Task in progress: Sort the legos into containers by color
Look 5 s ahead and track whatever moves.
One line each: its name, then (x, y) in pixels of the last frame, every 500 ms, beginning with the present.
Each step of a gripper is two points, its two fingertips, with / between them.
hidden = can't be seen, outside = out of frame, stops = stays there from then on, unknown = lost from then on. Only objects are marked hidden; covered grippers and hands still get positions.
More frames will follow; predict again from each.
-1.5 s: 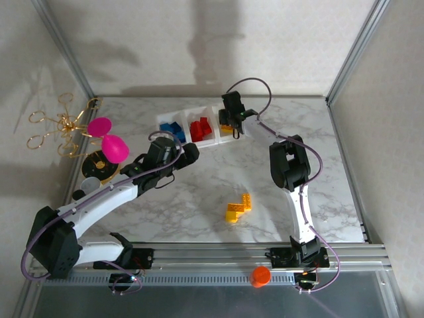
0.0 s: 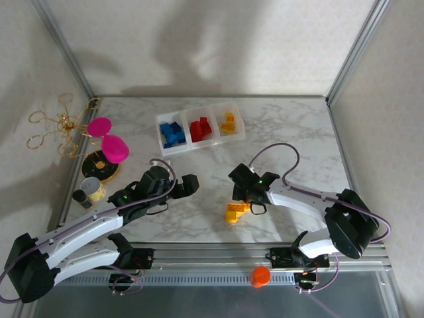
long yellow lego brick: (246, 202) (245, 202) (244, 202) (243, 201) hidden hidden (221, 122) stops
robot's left gripper: (177, 184)/(196, 180) (179, 186)/(199, 182) (179, 186)/(198, 182) (177, 182)/(197, 178) (178, 160)/(198, 153) (172, 155)/(192, 146) (173, 155)/(194, 147) (174, 172)/(194, 165) (176, 189)/(195, 183) (180, 191)/(199, 186) (175, 191)/(195, 185)
robot's right gripper: (239, 194)/(255, 197) (241, 199)/(253, 202) (242, 199)/(249, 201) (244, 183)/(251, 184) (235, 134)/(241, 135) (226, 113)/(234, 114) (224, 112)/(236, 112) (228, 147)/(243, 147) (237, 187)/(253, 189) (228, 201)/(246, 203) (221, 205)/(240, 206)

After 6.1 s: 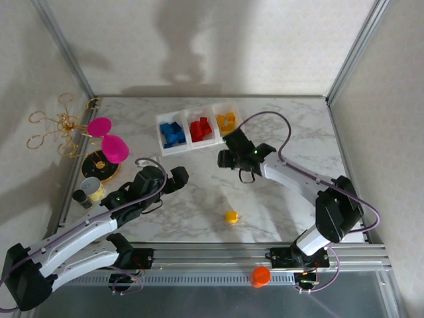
robot's left gripper: (164, 179)/(183, 171) (162, 164)/(182, 155) (166, 159)/(186, 150) (167, 160)/(186, 152) (171, 179)/(191, 173) (169, 188)/(189, 183) (169, 191)/(189, 185) (169, 191)/(188, 185) (167, 180)/(187, 174) (164, 160)/(185, 152) (164, 153)/(185, 145)
robot's right gripper: (224, 160)/(238, 162) (224, 117)/(237, 118) (220, 110)/(236, 110) (228, 121)/(246, 122) (225, 167)/(245, 166) (224, 205)/(244, 204) (223, 215)/(241, 215) (224, 215)/(235, 215) (229, 185)/(239, 186) (232, 127)/(241, 129) (223, 108)/(235, 109)

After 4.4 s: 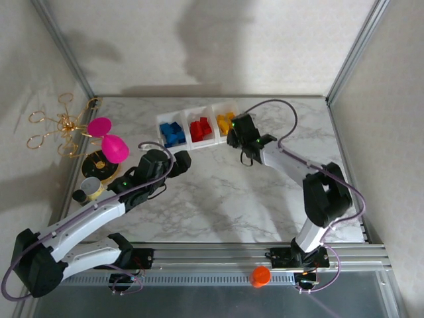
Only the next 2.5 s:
robot's left gripper: (164, 162)/(185, 154) (164, 154)/(186, 146) (162, 151)/(184, 143) (112, 159)/(135, 147) (110, 164)/(133, 154) (115, 155)/(137, 148)
robot's right gripper: (233, 136)/(242, 138) (225, 109)/(235, 110) (229, 109)/(250, 110) (281, 151)/(304, 157) (292, 152)/(315, 158) (286, 152)/(308, 155)

